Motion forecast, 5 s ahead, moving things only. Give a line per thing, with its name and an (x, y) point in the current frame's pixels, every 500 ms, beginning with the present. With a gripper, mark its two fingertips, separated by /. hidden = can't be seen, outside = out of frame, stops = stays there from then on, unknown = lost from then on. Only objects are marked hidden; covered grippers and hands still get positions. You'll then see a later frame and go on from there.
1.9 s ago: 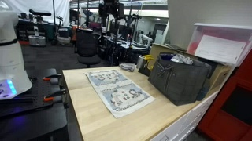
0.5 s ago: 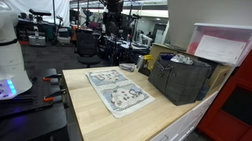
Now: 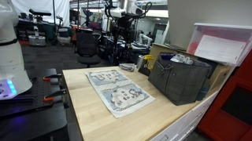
gripper: (126, 50)/(116, 46) (130, 53)/(119, 49) (131, 58)/(122, 54) (126, 75)/(119, 68) (128, 85)/(121, 77) (128, 85)/(121, 77) (131, 93)/(125, 85) (135, 101)/(129, 92) (137, 103)/(131, 94) (133, 114)/(127, 103) (126, 120)/(122, 107)

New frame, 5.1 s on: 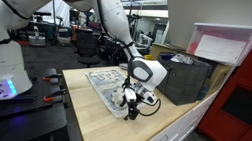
gripper: (125, 120)/(121, 107) (116, 115)/(115, 103) (114, 113)/(114, 101) (114, 111)/(116, 98) (114, 105)/(117, 95) (113, 100)/(114, 97) (116, 99)/(116, 99) (115, 104)/(116, 98) (106, 114)/(112, 103) (111, 109)/(116, 101) (116, 107)/(117, 105)

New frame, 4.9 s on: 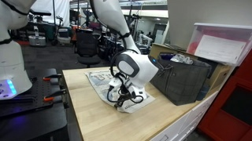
snowman print towel: (118, 90) (118, 89) (117, 87) (116, 86) (116, 85) (114, 84) (110, 81) (107, 79) (106, 78) stops
gripper: (116, 107)/(117, 105) (121, 102)/(121, 102) (121, 90)/(121, 90) (121, 84)/(121, 84) (120, 83)/(120, 83) (114, 79)/(114, 79) (105, 73)/(104, 73) (96, 70)/(96, 70) (94, 69)/(93, 69) (90, 69)/(90, 69) (91, 68)/(88, 66)

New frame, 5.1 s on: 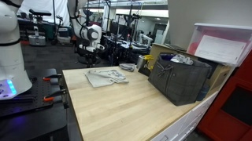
gripper: (92, 67)/(89, 66) (109, 66)/(102, 64) (121, 70)/(114, 68) (125, 76)/(119, 74) (127, 79)/(123, 79) (126, 80)/(126, 80) (125, 77)/(124, 77) (121, 81)/(117, 79) (122, 81)/(117, 79) (120, 79)/(119, 78) (119, 78)/(119, 78)

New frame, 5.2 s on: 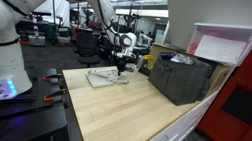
snowman print towel: (105, 78) (106, 78) (106, 76) (105, 76) (105, 77) (104, 77) (104, 77) (104, 77) (104, 77) (105, 78) (116, 83)
gripper: (119, 75)/(119, 75) (116, 68)/(116, 68) (111, 62)/(111, 62) (110, 59)/(110, 59) (115, 58)/(115, 58) (121, 58)/(119, 56) (127, 65)/(123, 63) (126, 78)/(121, 74) (124, 80)/(121, 78) (124, 80)/(123, 80) (134, 92)/(134, 91)

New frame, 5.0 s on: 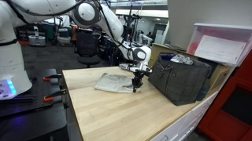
snowman print towel: (116, 83) (124, 91) (125, 94) stops
gripper: (134, 92)/(134, 91) (137, 105)/(137, 105) (133, 108)/(133, 105) (135, 95)/(133, 91) (122, 89)/(117, 84) (115, 87)/(107, 82) (112, 89)/(103, 85) (110, 92)/(100, 88) (106, 93)/(96, 89) (103, 92)/(97, 89) (101, 90)/(99, 90)

